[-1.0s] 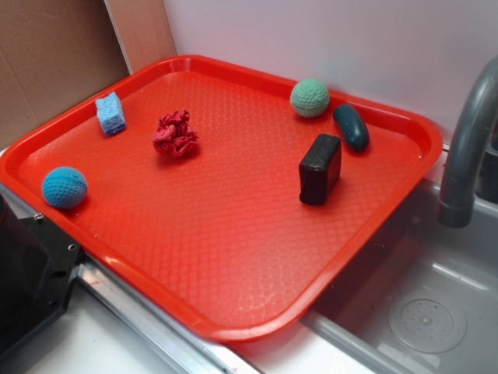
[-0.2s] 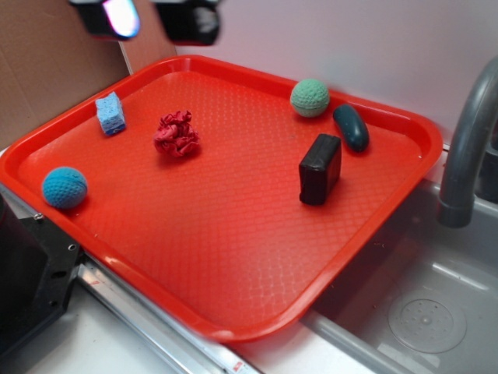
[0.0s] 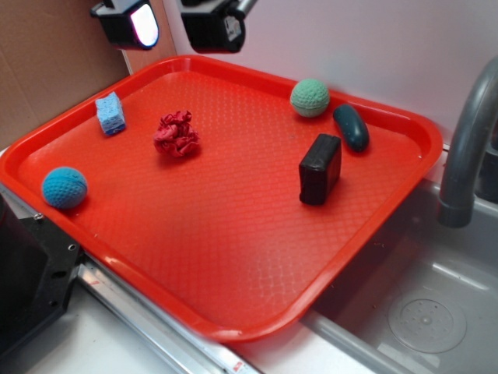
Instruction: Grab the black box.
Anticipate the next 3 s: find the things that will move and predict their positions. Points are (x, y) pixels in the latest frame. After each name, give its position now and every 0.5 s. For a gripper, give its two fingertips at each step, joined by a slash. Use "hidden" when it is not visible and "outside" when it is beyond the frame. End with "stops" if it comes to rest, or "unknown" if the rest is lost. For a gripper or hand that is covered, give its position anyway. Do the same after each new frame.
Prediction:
black box: (320, 169) (320, 169) (320, 169) (321, 170) (326, 173) (307, 155) (189, 33)
robot gripper: (134, 46)/(212, 51) (158, 64)/(233, 68) (230, 116)/(302, 124) (271, 140)/(344, 154) (299, 173)/(373, 196) (283, 154)/(340, 186) (162, 28)/(216, 56)

